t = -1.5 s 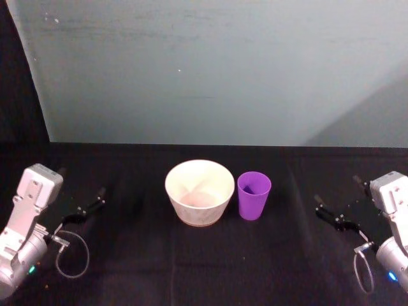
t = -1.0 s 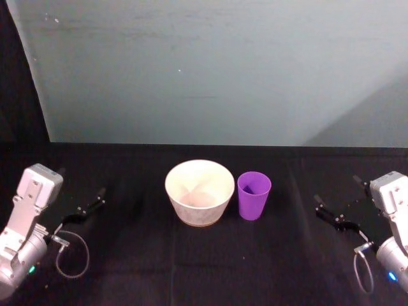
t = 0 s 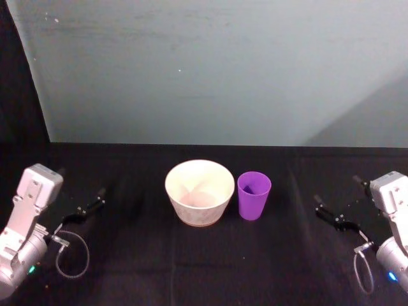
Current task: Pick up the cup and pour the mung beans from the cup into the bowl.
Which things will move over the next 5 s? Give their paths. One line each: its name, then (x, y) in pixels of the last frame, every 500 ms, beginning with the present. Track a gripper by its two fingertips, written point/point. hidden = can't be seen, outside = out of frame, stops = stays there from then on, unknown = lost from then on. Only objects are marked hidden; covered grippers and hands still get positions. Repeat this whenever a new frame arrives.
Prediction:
purple cup: (254, 195) (254, 195) (254, 195) (254, 195) (254, 195) (256, 192) (259, 188) (264, 178) (270, 165) stops
robot's right gripper: (319, 201)/(356, 182) (313, 202)/(348, 183) (273, 211)/(304, 189) (251, 210)/(280, 188) (242, 205)/(269, 186) (236, 202)/(263, 183) (241, 196)/(262, 181) (249, 183)/(271, 169) (254, 169)/(277, 154) stops

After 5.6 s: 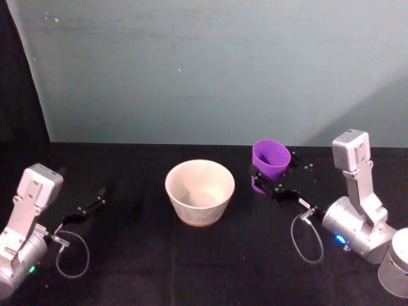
purple cup: (270, 166) (270, 166) (270, 166) (270, 166) (270, 166) (270, 166) (265, 165) (256, 163) (243, 160) (233, 157) (228, 157)
robot's right gripper: (254, 169)/(277, 155) (254, 170)/(277, 155) (254, 169)/(277, 155) (254, 170)/(277, 155) (254, 170)/(277, 155) (254, 169)/(277, 155) (254, 170)/(276, 155) (245, 174)/(266, 153) (236, 171)/(252, 146) (228, 171)/(236, 143) (226, 170)/(228, 142)

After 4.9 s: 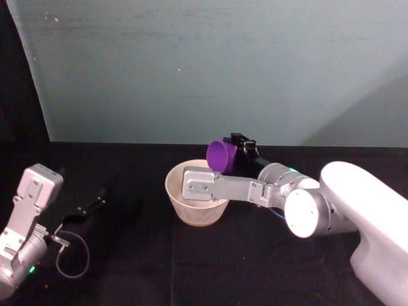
purple cup: (229, 157) (225, 157) (223, 157) (222, 157) (220, 157) (218, 154) (216, 147) (213, 140) (208, 136) (207, 134) (205, 129)
green mung beans: hidden hidden (215, 169) (206, 178) (200, 189) (199, 194) (198, 196) stops
robot's right gripper: (227, 170)/(230, 142) (223, 171)/(219, 143) (224, 170)/(216, 144) (223, 170)/(214, 145) (222, 170)/(211, 146) (220, 175)/(208, 151) (223, 164)/(207, 144) (224, 150)/(199, 137) (221, 142)/(192, 138) (220, 138)/(189, 139) (219, 131)/(188, 135)

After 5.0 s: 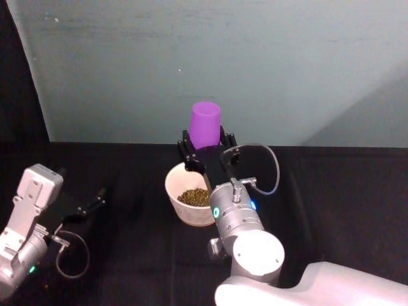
purple cup: (205, 129) (205, 130) (211, 129) (238, 130) (263, 138) (271, 151) (273, 168) (273, 170) (273, 173) (272, 187) (269, 183)
robot's right gripper: (219, 131)/(188, 135) (220, 132)/(189, 136) (221, 130)/(190, 134) (241, 136)/(217, 122) (258, 150)/(258, 122) (259, 165)/(277, 138) (258, 178)/(283, 161) (259, 174)/(283, 160) (258, 175)/(283, 161) (258, 190)/(282, 178) (256, 182)/(280, 172)

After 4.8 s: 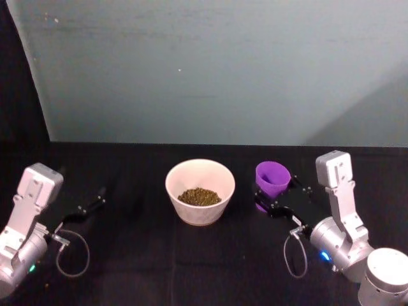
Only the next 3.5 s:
purple cup: (272, 185) (265, 180) (264, 184) stops
robot's right gripper: (256, 189)/(280, 178) (251, 180)/(274, 170) (248, 183)/(276, 171) (253, 161)/(286, 148) (294, 145)/(332, 138) (305, 168)/(342, 161) stops

